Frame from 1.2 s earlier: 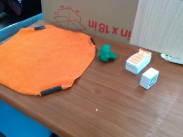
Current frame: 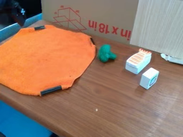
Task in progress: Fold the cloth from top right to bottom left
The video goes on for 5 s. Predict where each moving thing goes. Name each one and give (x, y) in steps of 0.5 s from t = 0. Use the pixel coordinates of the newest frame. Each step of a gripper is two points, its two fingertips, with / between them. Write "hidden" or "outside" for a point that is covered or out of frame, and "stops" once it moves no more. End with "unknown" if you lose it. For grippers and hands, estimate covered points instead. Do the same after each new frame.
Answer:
orange cloth: (43, 58) (43, 58) (43, 58) (43, 58) (43, 58) (43, 58) (43, 58) (43, 58) (42, 58) (41, 58) (37, 59)
black robot gripper: (5, 24)/(22, 26) (8, 29)/(25, 31) (11, 34)/(29, 35) (32, 34)/(52, 34) (51, 32)/(72, 33) (62, 33)/(81, 34) (69, 35)/(87, 37) (76, 39)/(92, 40) (79, 43)/(91, 44) (80, 45)/(89, 46) (71, 38)/(78, 38)

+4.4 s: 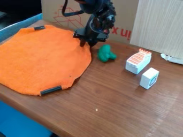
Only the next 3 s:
orange cloth: (42, 58) (38, 59) (35, 59) (28, 62) (22, 60) (16, 58) (12, 56)
black robot gripper: (81, 47)/(91, 47) (73, 39)/(80, 39) (64, 31)/(70, 32) (36, 31)/(42, 32) outside outside outside

